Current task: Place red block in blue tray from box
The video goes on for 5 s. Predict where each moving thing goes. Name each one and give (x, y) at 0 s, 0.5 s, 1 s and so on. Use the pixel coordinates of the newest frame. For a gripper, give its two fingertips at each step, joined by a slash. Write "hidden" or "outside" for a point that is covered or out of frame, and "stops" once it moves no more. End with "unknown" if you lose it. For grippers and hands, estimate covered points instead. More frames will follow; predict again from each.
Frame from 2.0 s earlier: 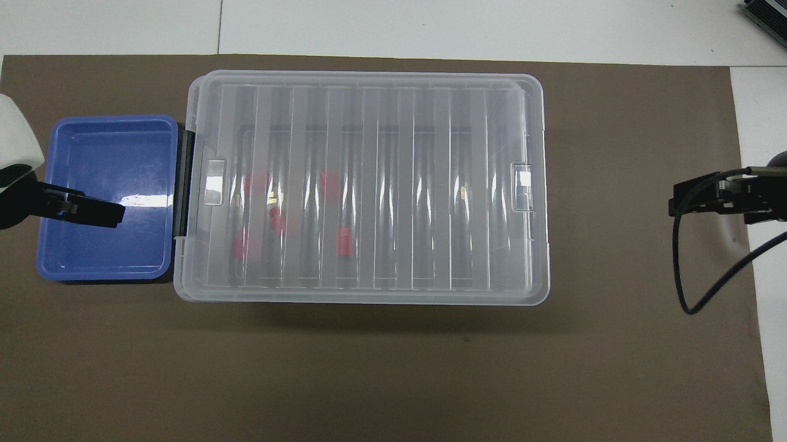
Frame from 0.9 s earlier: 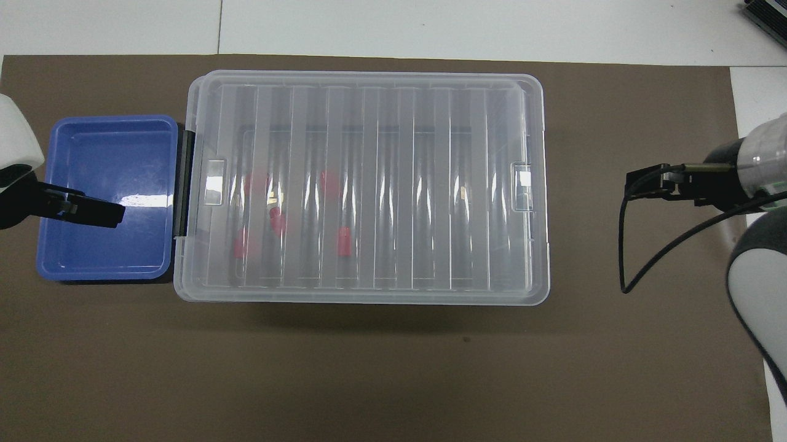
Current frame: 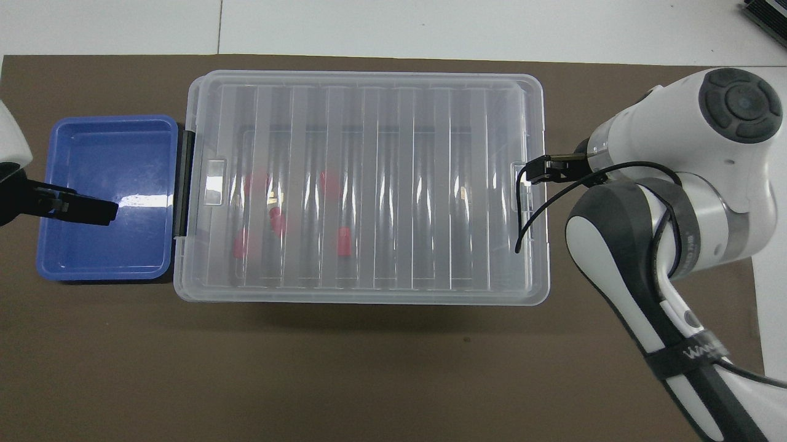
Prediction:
clear ribbed plastic lid: (369, 187) (371, 187) (377, 187) (429, 188) (463, 188) (482, 189) (496, 189) stops
robot's left gripper: (107, 209)/(37, 193) (103, 203)/(34, 188) (108, 189)/(41, 176) (39, 187)/outside (148, 168)/(84, 178) (237, 156)/(186, 176) (276, 185)/(233, 209) (297, 211)/(258, 234) (300, 216)/(261, 234) (293, 217)/(263, 229) (274, 216)/(258, 222)
robot's right gripper: (588, 179)/(537, 178) (586, 186)/(535, 187) (600, 183)/(548, 187) (643, 175)/(594, 188) (678, 170)/(632, 192) (700, 169)/(657, 196) (704, 172)/(659, 196) (685, 188)/(628, 196) (688, 186)/(625, 181) (721, 189)/(653, 178) (728, 206)/(658, 196)

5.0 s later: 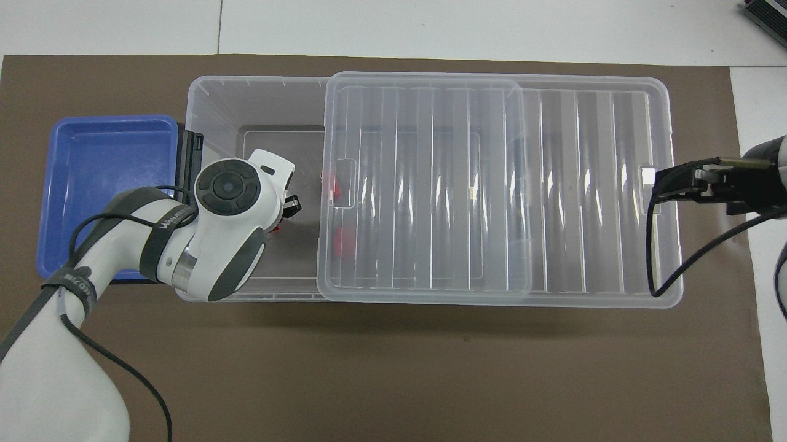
clear ribbed plastic lid: (499, 189) (499, 189) (499, 189) (499, 189) (499, 189) (499, 189) (499, 189) (495, 189) (471, 189) (433, 188) (406, 187)
red block: (274, 219) (206, 190) (57, 187) (57, 188) (88, 194) (101, 195) (109, 197) stops
robot's left gripper: (274, 216)/(258, 222) (207, 184)/(188, 192) (69, 183)/(46, 184) (61, 191)/(42, 190) (93, 197)/(75, 196) (109, 198)/(92, 198) (117, 199)/(101, 199) (120, 199)/(103, 199) (127, 197)/(87, 197) (83, 178)/(22, 176) (65, 214)/outside
robot's right gripper: (728, 206)/(658, 196) (727, 206)/(657, 196) (725, 204)/(656, 198) (723, 204)/(654, 198) (718, 194)/(659, 189) (708, 191)/(703, 190) (703, 193)/(703, 193) (682, 190)/(682, 189) (646, 186)/(645, 186) (612, 187)/(611, 187) (581, 191)/(581, 191)

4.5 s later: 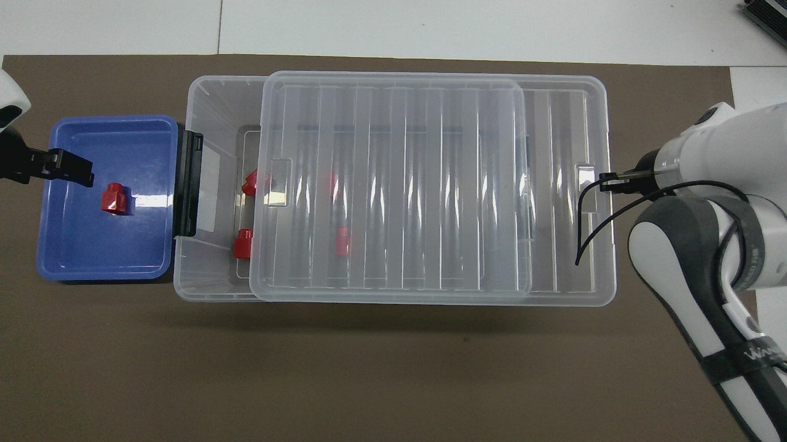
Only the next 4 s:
clear ribbed plastic lid: (433, 188) (406, 187) (383, 187) (377, 187) stops
robot's left gripper: (83, 178)/(22, 176) (64, 215)/outside (58, 234)/outside (60, 220)/outside (82, 218)/(4, 213) (77, 217)/outside (77, 216)/outside (85, 217)/(9, 214) (91, 214)/(15, 210)
robot's right gripper: (611, 187)/(611, 187) (581, 191)/(580, 191) (563, 194)/(563, 194) (558, 193)/(557, 193) (612, 202)/(612, 202) (672, 206)/(644, 204) (750, 206)/(679, 199) (763, 205)/(691, 197) (758, 213)/(686, 205)

